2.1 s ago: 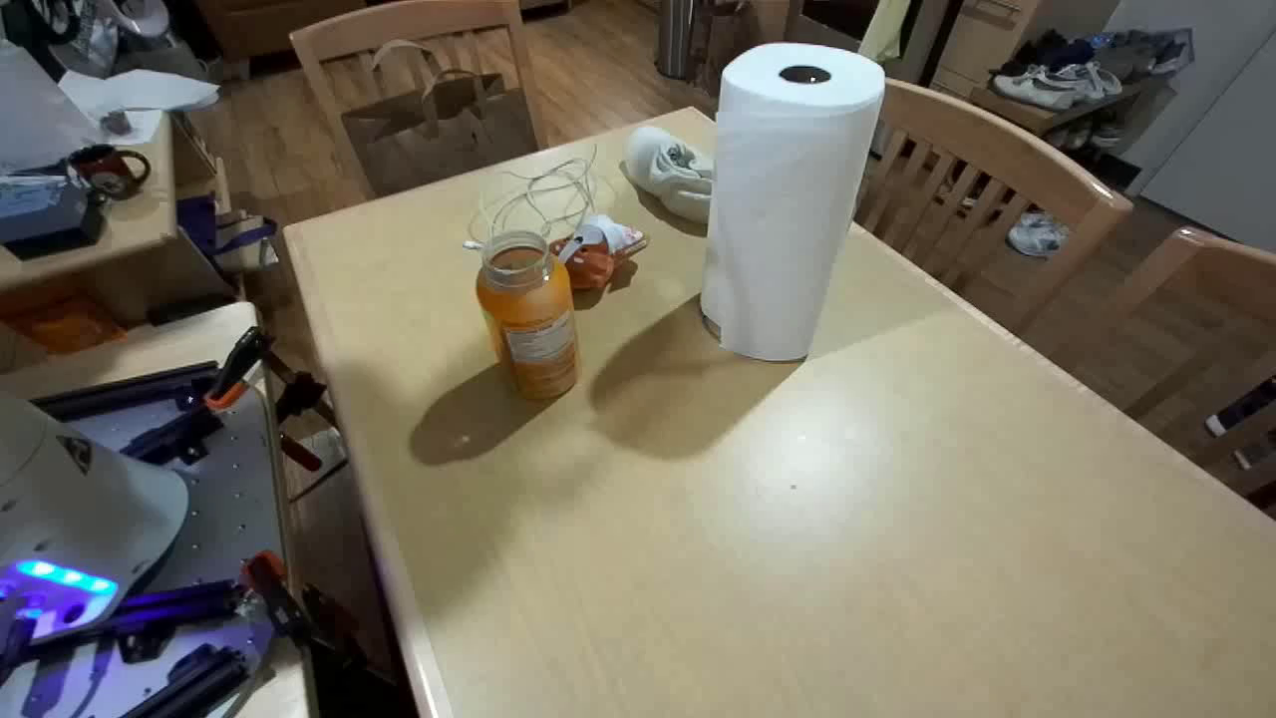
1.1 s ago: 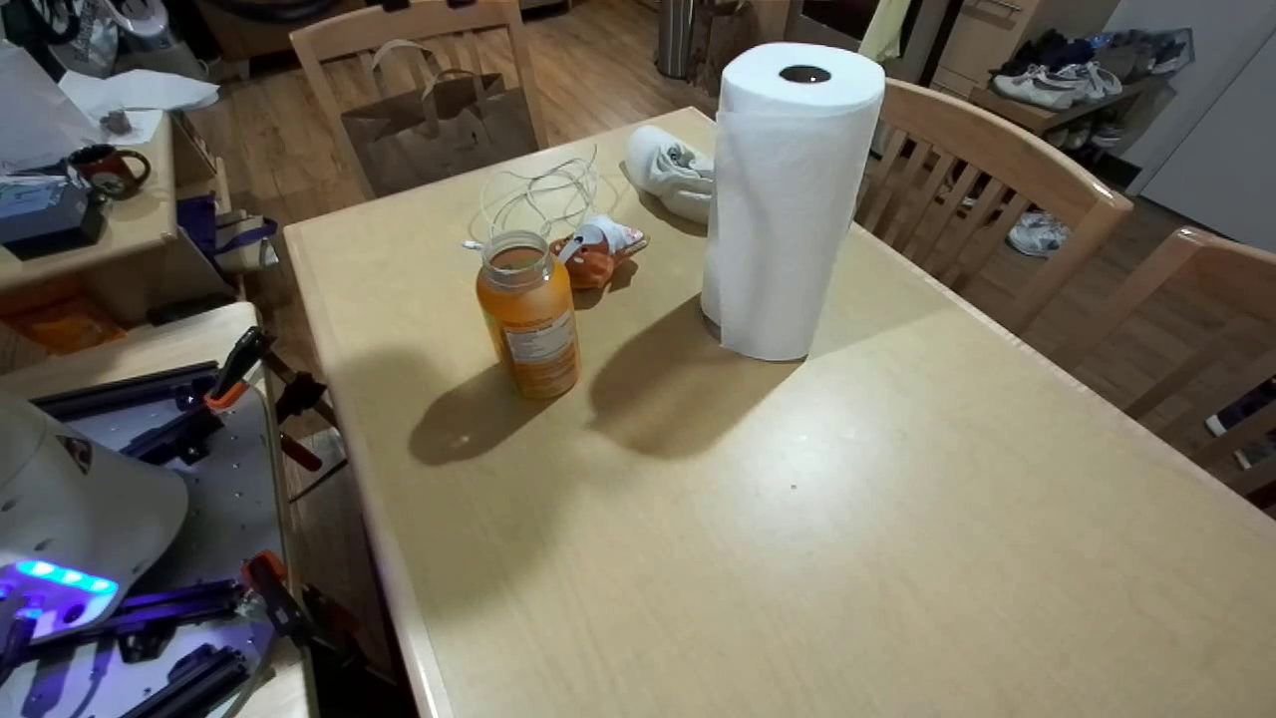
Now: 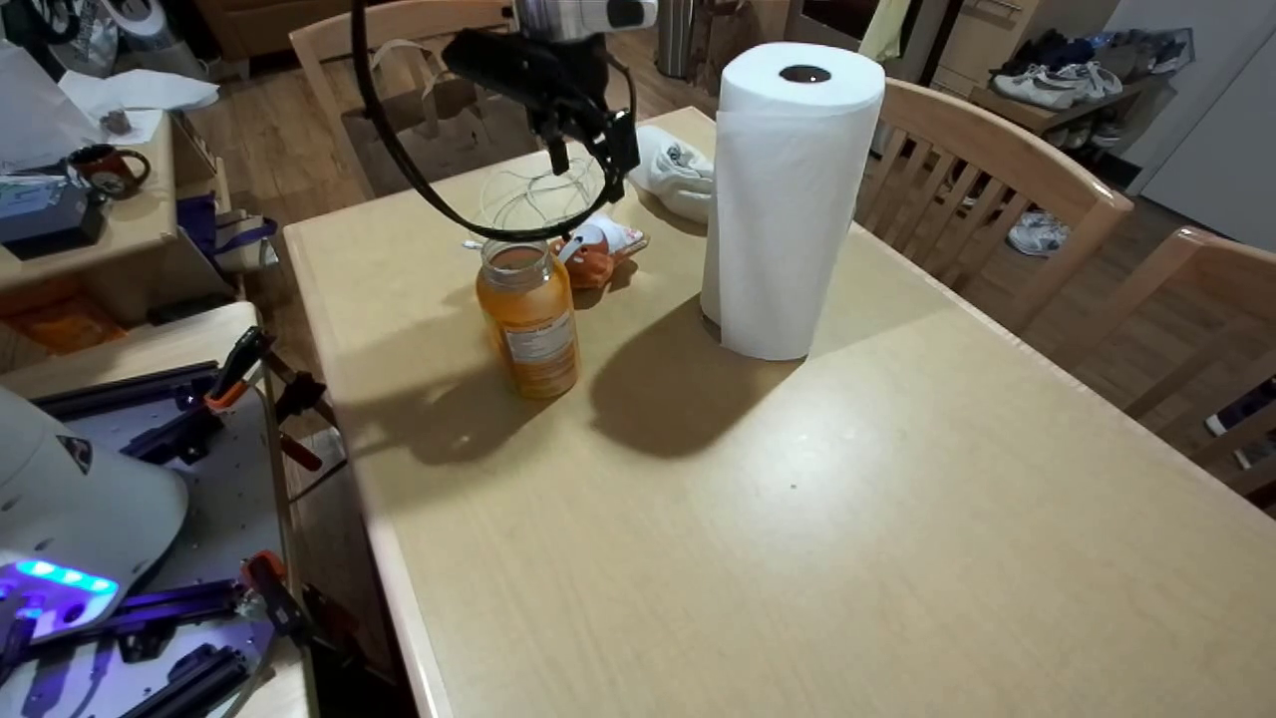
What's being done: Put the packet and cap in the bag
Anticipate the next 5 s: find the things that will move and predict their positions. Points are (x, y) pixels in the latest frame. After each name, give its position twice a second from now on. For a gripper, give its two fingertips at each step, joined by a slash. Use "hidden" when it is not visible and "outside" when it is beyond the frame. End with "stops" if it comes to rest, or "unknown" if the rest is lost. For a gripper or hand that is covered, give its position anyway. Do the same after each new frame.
orange and white snack packet: (596, 253) (596, 253) (594, 253) (603, 245) (613, 236) (627, 217) (641, 146) (581, 79) (521, 53) (495, 59) (469, 64)
gripper: (614, 198)/(565, 174) (612, 231)/(566, 204) (612, 247)/(567, 220) (613, 255)/(569, 228) (613, 267)/(577, 245) (639, 220)/(622, 212) (662, 155)/(655, 154) (586, 61)/(579, 62) (507, 34)/(501, 36) (508, 28)/(502, 30) (477, 48)/(471, 50)

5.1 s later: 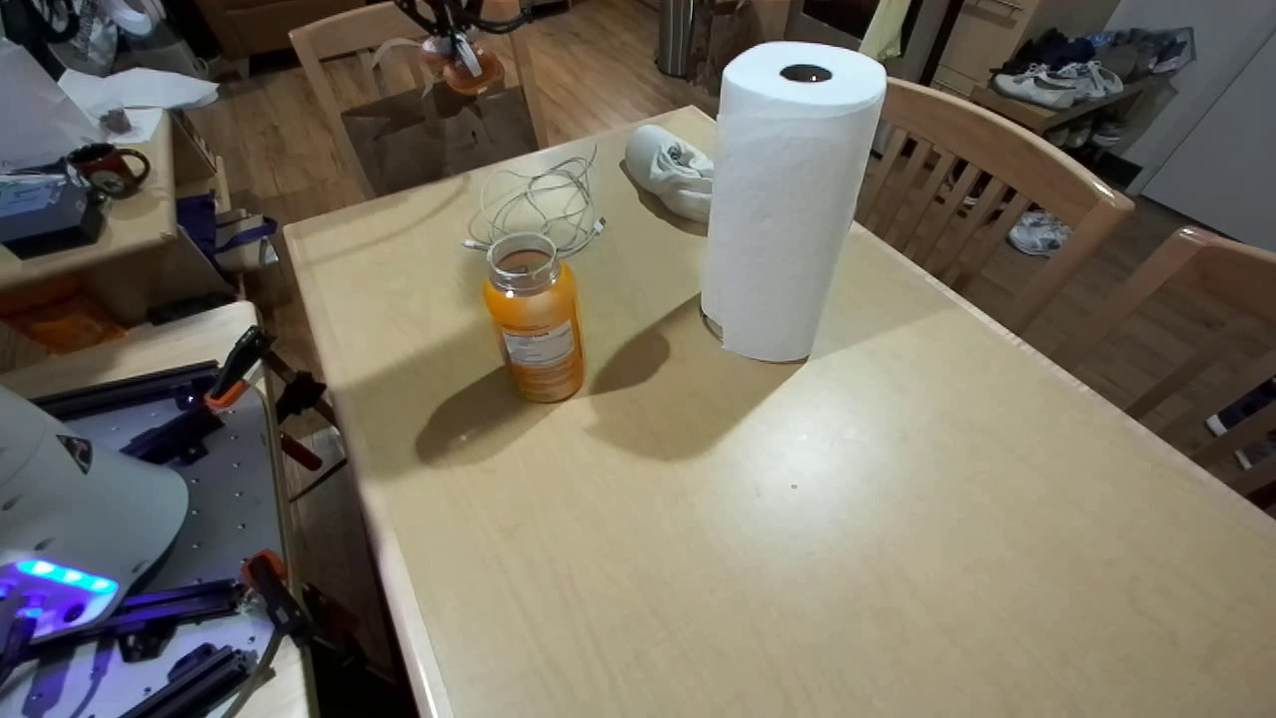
orange and white snack packet: (463, 66) (433, 80) (439, 55) (423, 26) (395, 6) (373, 32) (366, 48) (366, 59) (364, 64) (377, 77) (374, 92)
gripper: (466, 59)/(461, 61) (421, 96)/(416, 98) (445, 52)/(439, 54) outside outside/(393, 0) (377, 35)/(373, 36) (375, 46)/(371, 46) (366, 65)/(364, 64) (366, 66)/(364, 66) (379, 76)/(379, 76) (389, 99)/(392, 100)

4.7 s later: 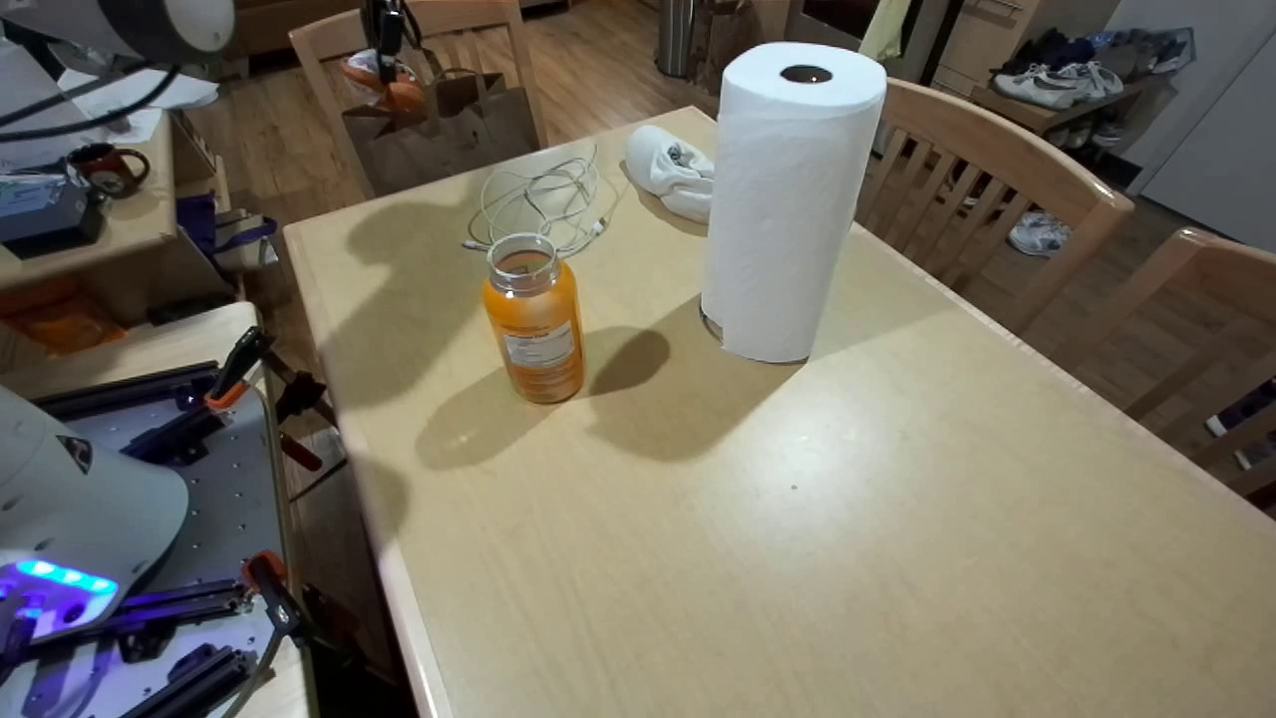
orange and white snack packet: (385, 84) (368, 97) (365, 95) (407, 107) (415, 114) hidden hidden hidden hidden hidden hidden
gripper: (386, 83)/(388, 84) (374, 100)/(377, 101) (368, 93)/(371, 93) (411, 102)/(423, 101) (415, 98)/(439, 98) (402, 90)/(430, 92) (434, 54)/(444, 52) outside (532, 3)/outside outside (647, 17)/(636, 31)

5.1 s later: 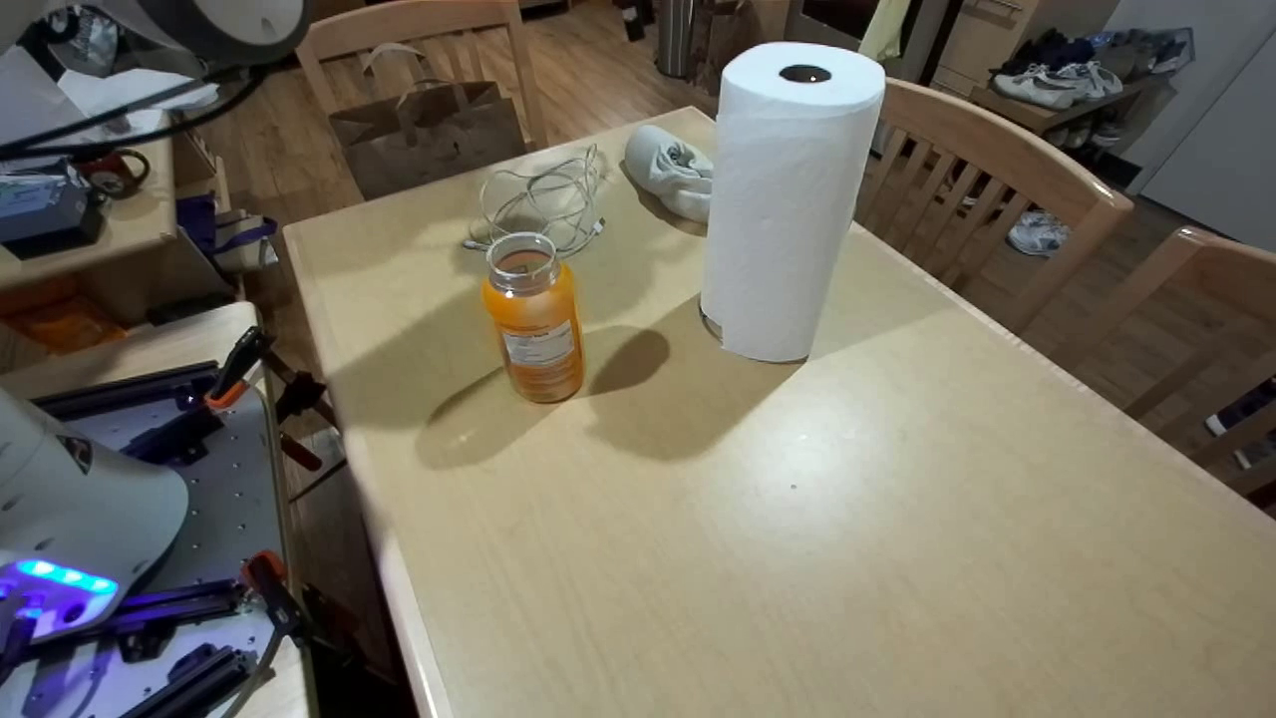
white cap: (678, 175) (678, 175) (678, 175) (678, 175) (678, 175) (678, 175) (678, 176) (679, 177) (679, 171) (668, 131) (635, 56)
gripper: (649, 26)/(638, 41) (612, 119)/(602, 121) (598, 132)/(588, 128) (609, 126)/(604, 114) (606, 128)/(606, 116) (617, 135)/(620, 120) (636, 136)/(638, 116) (643, 159)/(646, 140) (650, 172)/(651, 162) (644, 129)/(644, 127) outside

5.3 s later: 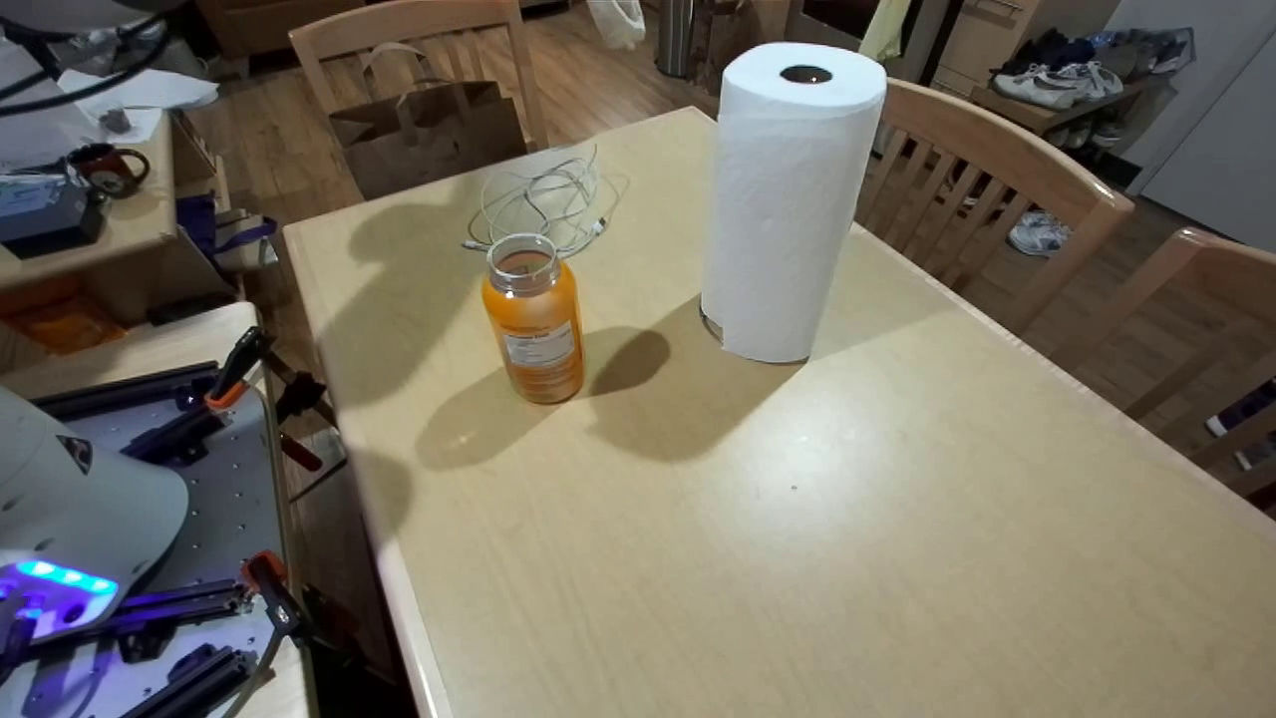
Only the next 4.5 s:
white cap: (612, 6) (577, 2) (510, 3) (454, 5) (441, 7) (368, 5) (356, 22) (395, 58) hidden hidden
gripper: outside outside outside outside outside outside outside outside (394, 39)/(393, 38) outside

